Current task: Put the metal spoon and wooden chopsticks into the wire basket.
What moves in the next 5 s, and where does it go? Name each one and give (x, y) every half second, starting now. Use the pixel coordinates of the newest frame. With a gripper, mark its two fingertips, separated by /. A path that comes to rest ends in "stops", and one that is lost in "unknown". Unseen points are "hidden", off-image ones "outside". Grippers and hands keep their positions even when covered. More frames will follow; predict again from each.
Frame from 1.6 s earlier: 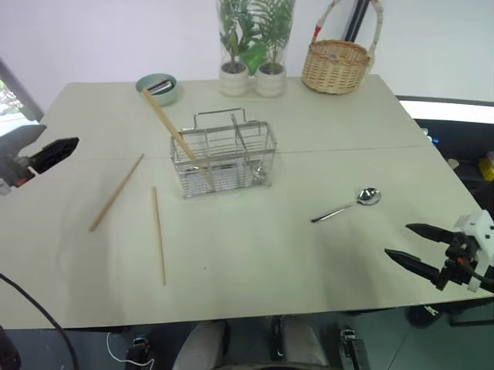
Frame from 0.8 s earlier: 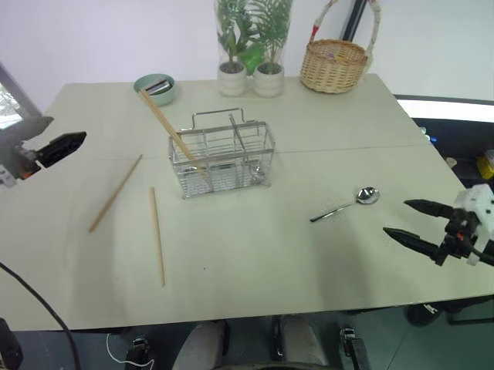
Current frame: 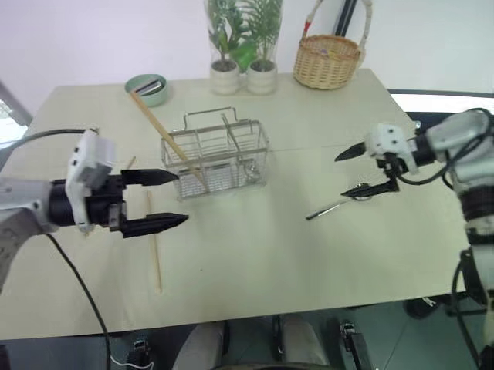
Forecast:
metal spoon: (342, 203) (338, 201) (334, 200) (315, 173) (272, 113) (239, 77) (240, 129) (240, 148) (242, 148) (244, 148) (247, 147)
left gripper: (179, 177)/(189, 217) (189, 174)/(198, 214) (200, 170)/(207, 211) (197, 159)/(205, 201) (180, 142)/(193, 182) (166, 127)/(182, 166) (160, 124)/(178, 163) (114, 116)/(139, 143) (90, 127)/(117, 141) (100, 152)/(125, 161) (111, 178)/(133, 180)
right gripper: (334, 160)/(340, 194) (332, 175)/(335, 197) (330, 191)/(329, 200) (311, 171)/(310, 176) (270, 112)/(268, 117) (236, 75)/(234, 80) (254, 94)/(239, 104) (299, 111)/(286, 139) (324, 136)/(317, 174) (328, 158)/(321, 197) (333, 180)/(325, 219)

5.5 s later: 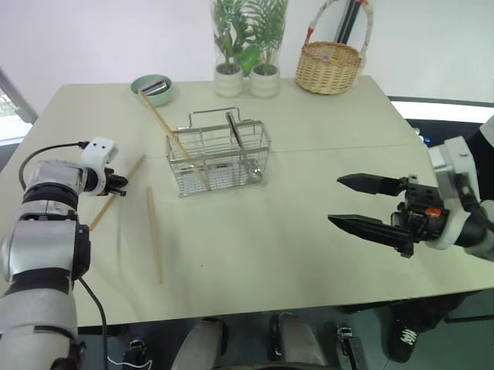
wooden chopstick: (117, 193) (93, 143) (83, 14) (140, 61) (184, 121) (192, 134) (192, 134) (192, 134) (195, 135) stops
wooden chopstick: (157, 234) (157, 234) (157, 234) (157, 234) (157, 234) (157, 234) (157, 234) (157, 234) (160, 233) (139, 211) (115, 112)
left gripper: (122, 182)/(127, 183) (94, 133)/(99, 134) (68, 0)/(76, 0) (123, 27)/(142, 30) (164, 61)/(198, 67) (109, 39)/(150, 50) (97, 105)/(136, 112) (132, 178)/(162, 180) (149, 194)/(163, 195) (128, 173)/(134, 173) (94, 78)/(100, 79)
right gripper: (337, 180)/(327, 217) (340, 180)/(331, 218) (333, 183)/(326, 219) (337, 177)/(328, 211) (342, 171)/(330, 203) (336, 171)/(325, 202) (326, 173)/(316, 204) (323, 182)/(314, 216) (324, 190)/(315, 225) (326, 187)/(316, 221) (325, 181)/(315, 215)

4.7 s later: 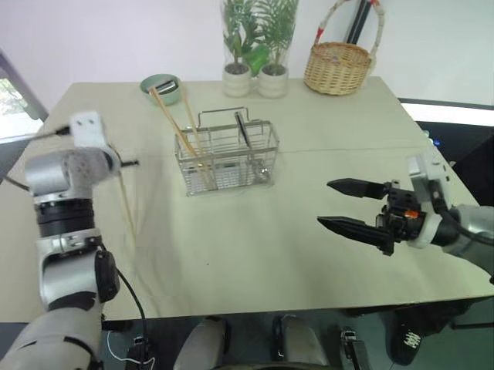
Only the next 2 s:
wooden chopstick: (124, 196) (109, 56) (129, 61) (158, 104) (181, 136)
left gripper: (111, 156)/(117, 157) (83, 26)/(89, 26) (94, 19)/(110, 27) (116, 43)/(144, 60) (123, 79)/(157, 109)
right gripper: (326, 183)/(316, 218) (324, 180)/(315, 213) (330, 176)/(319, 208) (339, 171)/(326, 202) (351, 163)/(337, 193)

